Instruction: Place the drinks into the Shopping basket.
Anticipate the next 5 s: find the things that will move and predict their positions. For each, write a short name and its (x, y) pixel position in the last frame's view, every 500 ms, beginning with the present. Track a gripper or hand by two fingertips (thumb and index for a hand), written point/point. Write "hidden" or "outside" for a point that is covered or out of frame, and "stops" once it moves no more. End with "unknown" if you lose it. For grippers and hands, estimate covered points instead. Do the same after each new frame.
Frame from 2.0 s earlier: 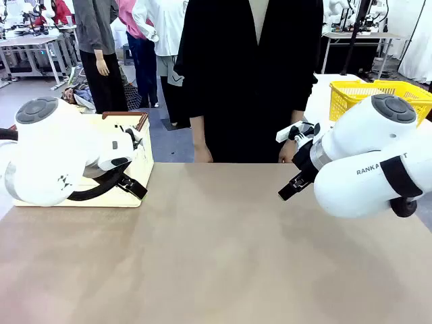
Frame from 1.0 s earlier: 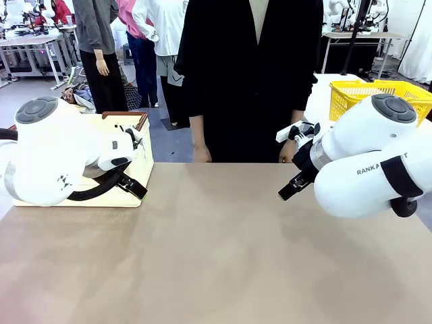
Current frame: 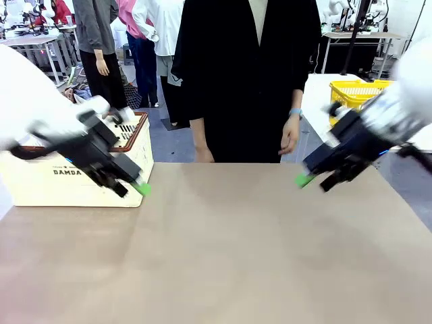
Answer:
blue Pocari Sweat can: hidden hidden hidden (376, 76) (283, 114) (206, 169) (189, 191) (186, 195) stops
hand on the left: (215, 171)/(209, 182) (220, 173)/(214, 184) (220, 173)/(214, 184) (247, 151)/(243, 159) (265, 131)/(261, 140) (218, 166)/(201, 186) (203, 191)/(177, 209) (193, 156)/(189, 164) (180, 170)/(173, 181) (183, 171)/(177, 182) outside
hand on the right: (282, 147)/(279, 154) (339, 90)/(334, 95) (362, 94)/(364, 94) (373, 67)/(387, 58) (281, 100)/(294, 108) (271, 148)/(277, 156) (275, 159)/(281, 162) (263, 162)/(268, 168) (257, 163)/(263, 170) (267, 159)/(270, 167) (313, 127)/(320, 131)
robot's left gripper: (149, 199)/(129, 197) outside outside outside outside outside outside outside (4, 106)/outside (196, 184)/(157, 185) (226, 192)/(189, 189)
robot's right gripper: (316, 194)/(291, 193) outside outside stops

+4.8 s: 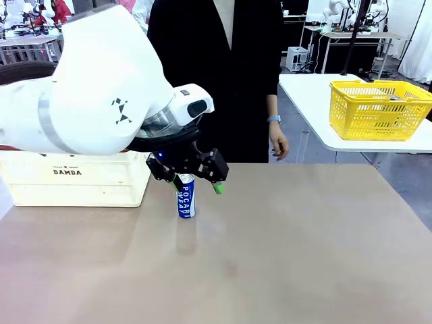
green soda can: hidden hidden hidden hidden hidden (283, 171) (321, 236) (322, 239) (323, 241) stops
hand on the left: outside outside outside outside outside (292, 167)/(296, 180) (327, 229)/(339, 248) (328, 231)/(339, 254) (328, 233)/(339, 258) (329, 233)/(341, 259) (330, 234)/(346, 263)
hand on the right: (277, 153)/(277, 160) (369, 88)/(383, 86) (377, 101)/(387, 102) (346, 119)/(354, 122) (315, 137)/(321, 141) (284, 155)/(288, 161) (288, 153)/(290, 157) (290, 151)/(292, 156) stops
robot's left gripper: (221, 191)/(185, 188) (235, 195)/(196, 192) (216, 175)/(181, 174) (218, 165)/(186, 169) (204, 159)/(173, 163) (198, 171)/(167, 174) (189, 122)/(156, 133) (61, 98)/(43, 128) (113, 120)/(87, 139) (186, 160)/(152, 164) (180, 146)/(147, 152)

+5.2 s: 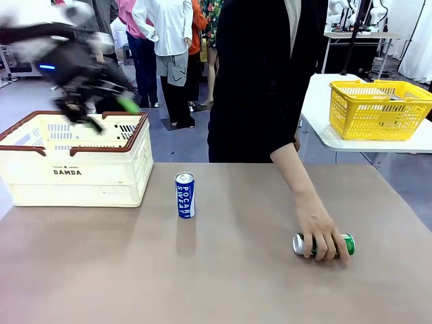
hand on the left: (331, 234)/(347, 263) (331, 234)/(347, 263) (331, 234)/(347, 263) (343, 234)/(344, 254) (310, 178)/(305, 189) (210, 161)/(205, 170) (176, 164)/(170, 175) (179, 166)/(172, 176) (196, 167)/(189, 177) (221, 167)/(214, 179) (226, 168)/(219, 179)
hand on the right: (292, 148)/(294, 154) (292, 148)/(294, 154) (291, 148)/(294, 154) (288, 149)/(291, 155) (284, 155)/(289, 161) (272, 161)/(277, 164) (263, 161)/(268, 164) (266, 161)/(270, 164) (274, 161)/(279, 164) (289, 161)/(293, 164) (336, 128)/(343, 129)
robot's left gripper: (135, 114)/(106, 133) (36, 133)/(20, 164) (145, 146)/(118, 164) (197, 163)/(165, 164) (176, 122)/(148, 136) (113, 132)/(90, 154) (148, 141)/(122, 158) (190, 163)/(159, 169) (198, 181)/(167, 182) (203, 189)/(172, 188) (197, 191)/(172, 189)

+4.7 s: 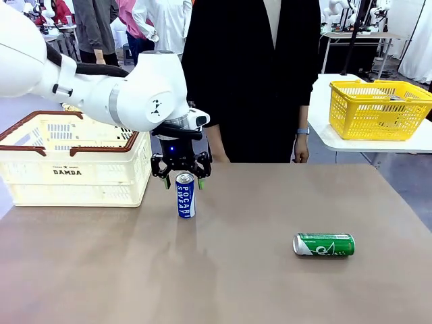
blue Pocari Sweat can: (186, 195) (186, 195) (189, 194) (190, 194) (190, 194) (190, 194) (190, 194) (190, 194) (189, 180) (164, 146) (102, 88)
blue Pocari Sweat can: (390, 113) (390, 113) (390, 113) (384, 108) (387, 83) (378, 78) (334, 119) (290, 160) hidden hidden hidden
hand on the left: (230, 167)/(223, 179) (223, 168)/(217, 179) (219, 169)/(212, 180) (217, 169)/(211, 180) (217, 169)/(210, 180) (216, 169)/(209, 180) (215, 169)/(208, 180) (213, 169)/(206, 180) (211, 169)/(204, 180) stops
hand on the right: (296, 161)/(300, 163) (363, 106)/(372, 106) (388, 93)/(399, 93) (382, 98)/(392, 94) (386, 74)/(397, 69) (375, 69)/(387, 65) (330, 111)/(340, 113) (284, 154)/(293, 161) (277, 162)/(284, 171) stops
robot's left gripper: (200, 187)/(170, 186) (194, 194)/(174, 193) (186, 194)/(182, 193) (186, 197)/(180, 196) (193, 195)/(173, 193) (200, 189)/(170, 186) (203, 186)/(174, 184) (201, 191)/(176, 189) (198, 192)/(181, 190) (190, 148)/(172, 146) (120, 76)/(100, 75)

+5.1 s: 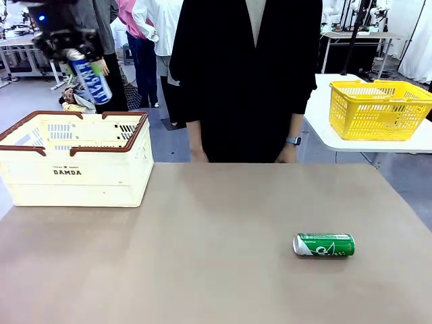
blue Pocari Sweat can: (89, 76) (96, 125) (102, 160) (106, 172) stops
robot's left gripper: (103, 73)/(83, 73) (101, 125)/(83, 127) (109, 159)/(92, 161) (112, 158)/(91, 160) (112, 104)/(82, 113) (36, 103)/(40, 137) outside outside stops

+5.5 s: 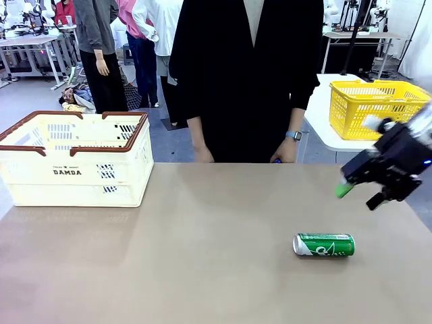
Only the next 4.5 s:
blue Pocari Sweat can: (279, 165) (264, 139) (236, 166) (215, 216) (205, 250) (205, 250) (206, 250) stops
hand on the left: (214, 166)/(208, 177) (242, 137)/(240, 155) (241, 159)/(225, 172) (228, 212)/(198, 211) (219, 249)/(185, 243) (220, 248)/(185, 247) (220, 247)/(184, 251) (221, 246)/(184, 253) (222, 245)/(185, 254) (227, 241)/(188, 254)
hand on the right: (271, 161)/(282, 169) (256, 133)/(262, 149) (265, 144)/(269, 156) (276, 161)/(282, 165) stops
robot's right gripper: (372, 207)/(343, 191) (352, 210)/(320, 207) (343, 217)/(320, 221) (337, 214)/(346, 236) outside outside (329, 208)/(338, 234) (314, 215)/(320, 240) (362, 204)/(376, 228) (414, 201)/outside

